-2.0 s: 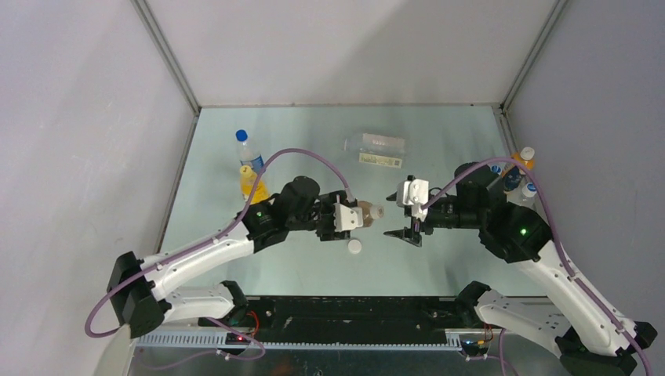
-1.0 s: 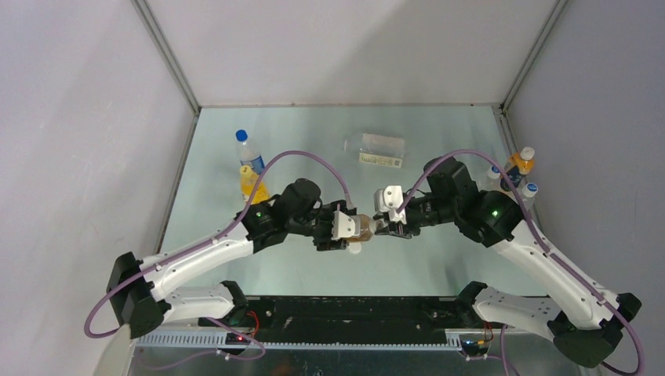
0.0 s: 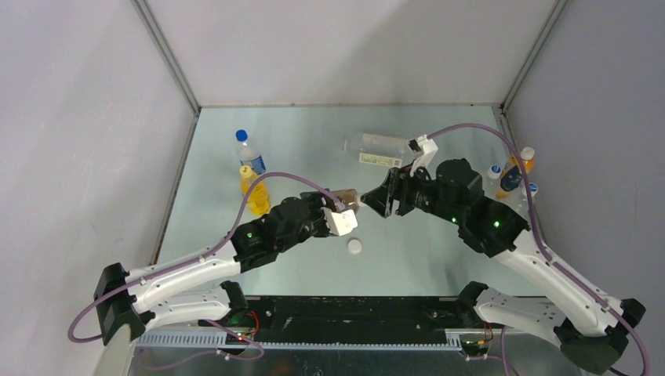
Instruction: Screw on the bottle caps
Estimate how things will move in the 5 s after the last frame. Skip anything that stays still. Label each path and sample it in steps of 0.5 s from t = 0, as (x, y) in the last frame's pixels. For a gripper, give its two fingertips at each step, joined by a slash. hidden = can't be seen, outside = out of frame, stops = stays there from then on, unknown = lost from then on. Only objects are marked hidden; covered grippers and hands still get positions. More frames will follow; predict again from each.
amber tea bottle with red label: (344, 200) (348, 197) (350, 196) (351, 196) (352, 197) (353, 201) (354, 204) (395, 204) (455, 213) (469, 219) (469, 222)
robot's left gripper: (329, 192)/(337, 213) (339, 193)/(350, 213) (340, 194)/(352, 214) (345, 194)/(356, 214) (348, 197)/(359, 218) (349, 198)/(360, 219) (349, 199)/(359, 219) (326, 176)/(351, 199) (302, 161)/(332, 176) stops
robot's right gripper: (363, 196)/(379, 189) (356, 196)/(371, 186) (357, 188)/(361, 185) (359, 188)/(367, 182) (356, 180)/(369, 172) (355, 180)/(366, 173) (355, 184)/(363, 179) (401, 180)/(411, 177) (469, 188)/(481, 189) (480, 198)/(491, 202) (479, 201)/(489, 205)

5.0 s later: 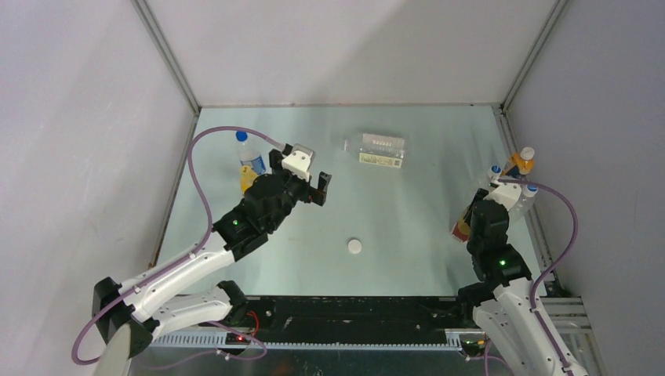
clear bottle with cream label: (377, 150) (377, 150) (377, 150) (377, 150) (377, 150) (376, 149) (369, 147) (359, 184) (350, 213) stops
white bottle cap: (354, 246) (354, 246) (354, 246) (354, 246) (354, 246) (354, 246) (354, 246) (354, 246) (347, 253) (341, 259) (341, 259)
robot's left gripper: (299, 160)/(329, 174) (301, 160)/(331, 175) (302, 160)/(332, 176) (304, 163)/(333, 178) (281, 160)/(314, 165) (270, 177)/(302, 181) (277, 185)/(309, 189) (272, 189)/(304, 193) (275, 203)/(304, 207) (296, 205)/(324, 202) (316, 210)/(342, 202)
robot's right gripper: (479, 201)/(489, 205) (474, 202)/(490, 208) (467, 200)/(495, 208) (455, 175)/(490, 168) (408, 172)/(428, 152) (392, 156)/(407, 136) (378, 153)/(389, 134) (364, 195)/(381, 179) (344, 210)/(370, 200) (370, 192)/(396, 185) (365, 207)/(388, 198)

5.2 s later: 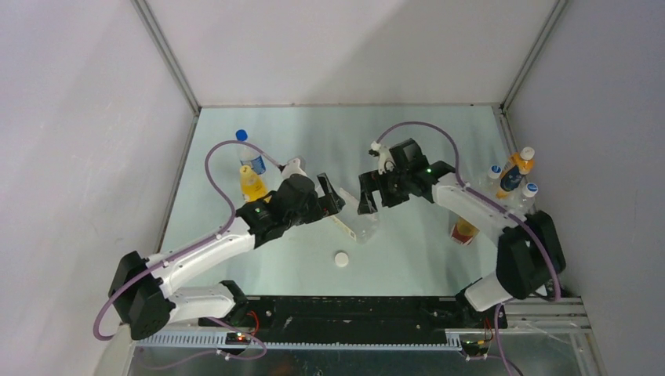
clear bottle with cream label: (350, 214) (350, 215) (354, 213) (356, 214) (359, 211) (359, 209) (358, 205) (355, 196) (358, 196) stops
robot's left gripper: (316, 210)/(342, 201) (319, 209)/(344, 200) (326, 206)/(349, 196) (330, 209)/(351, 196) (339, 207)/(356, 194) (341, 210)/(357, 197) (346, 206)/(357, 197) (341, 189)/(358, 193) (344, 187)/(361, 199) stops
robot's right gripper: (359, 211)/(381, 203) (344, 207)/(362, 203) (356, 201)/(364, 202) (359, 202)/(367, 204) (362, 201)/(370, 203) (362, 201)/(370, 203) (362, 196)/(373, 200) (368, 169)/(388, 172) (367, 159)/(386, 162) (365, 161)/(378, 163) (364, 157)/(377, 159)

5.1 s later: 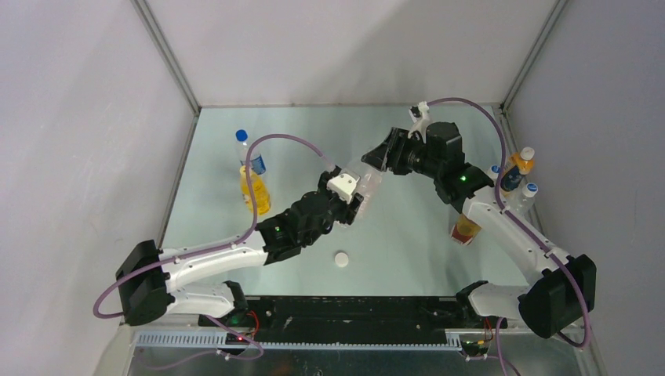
clear bottle with cream label: (359, 193) (364, 192) (363, 196) (361, 196) (360, 191) (345, 187) (320, 180) (294, 173) (287, 174) (292, 176) (306, 184)
white bottle cap: (341, 259) (341, 259) (341, 259) (341, 259) (341, 259) (341, 259) (341, 259) (341, 259) hidden hidden (387, 241)
robot's left gripper: (344, 184)/(362, 197) (350, 187)/(368, 201) (349, 185)/(371, 202) (353, 181)/(375, 198) (355, 181)/(375, 197) (345, 183)/(364, 201) (307, 174)/(331, 190) (283, 169)/(309, 186) (275, 172)/(301, 187) (276, 174)/(302, 189) (298, 179)/(320, 199)
robot's right gripper: (364, 157)/(377, 159) (364, 152)/(377, 154) (364, 154)/(373, 154) (361, 153)/(369, 152) (361, 151)/(369, 150) (365, 156)/(383, 150) (371, 200)/(392, 185) (347, 260)/(364, 240) (335, 266)/(347, 249) (346, 259)/(352, 251) (385, 242)/(397, 235)

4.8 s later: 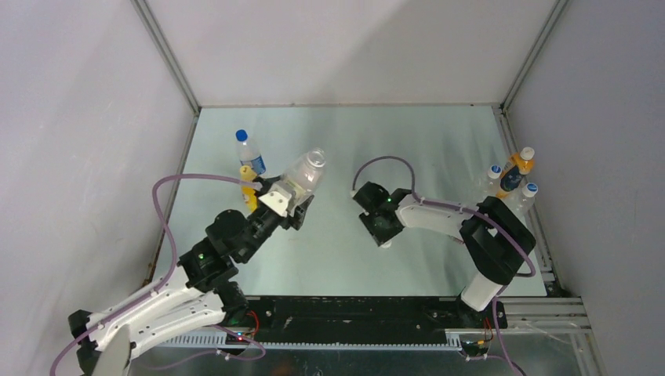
clear bottle with cream label: (300, 180) (315, 193) (325, 202) (331, 206) (337, 211) (348, 219) (354, 222) (355, 224) (351, 226) stops
white bottle cap: (386, 241) (389, 242) (392, 242) (391, 241) (390, 231) (397, 215) (394, 222) (388, 222) (381, 224) stops
robot's left gripper: (289, 176)/(313, 194) (309, 184)/(327, 207) (314, 192)/(329, 217) (317, 196)/(331, 221) (322, 203)/(332, 228) (339, 208)/(344, 236) (345, 208)/(349, 237) (345, 210)/(349, 239) (343, 216)/(345, 245) (342, 224)/(343, 251) (343, 217)/(347, 244)
robot's right gripper: (380, 242)/(388, 236) (382, 238)/(400, 231) (386, 239)/(400, 234) (387, 242)/(398, 239) (386, 228)/(396, 223) (396, 221)/(402, 210) (391, 230)/(393, 216) (383, 227)/(384, 212) (379, 233)/(380, 218) (378, 238)/(377, 224) (377, 228)/(379, 215)

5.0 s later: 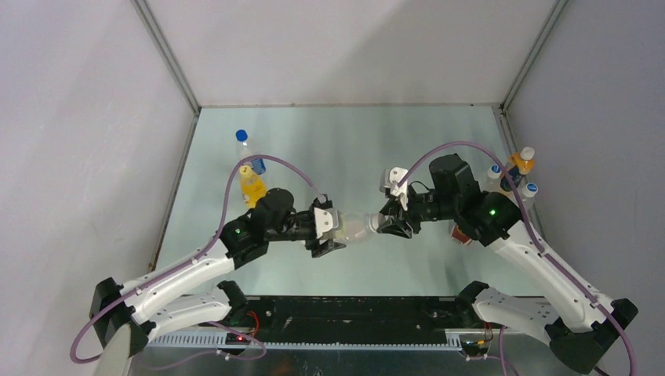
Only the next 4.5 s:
clear bottle with cream label: (347, 227) (348, 221) (353, 214) (355, 211) (358, 211) (361, 229) (359, 230) (354, 218) (354, 203) (360, 214)
white bottle cap: (379, 222) (378, 215) (380, 208) (381, 203) (381, 206) (386, 224) (386, 226) (382, 212) (378, 194) (384, 208)
robot's left gripper: (343, 217)/(347, 244) (342, 210)/(348, 238) (343, 202)/(353, 228) (346, 199)/(357, 224) (347, 204)/(352, 230) (351, 218)/(352, 245) (351, 220)/(351, 247) (347, 208)/(352, 235) (344, 191)/(354, 217) (353, 206)/(354, 233)
robot's right gripper: (377, 229)/(379, 215) (375, 220)/(380, 211) (375, 206)/(383, 207) (371, 196)/(388, 196) (384, 223)/(395, 199) (390, 238)/(391, 211) (385, 234)/(385, 218) (378, 215)/(384, 207) (377, 199)/(393, 190) (394, 230)/(400, 200)

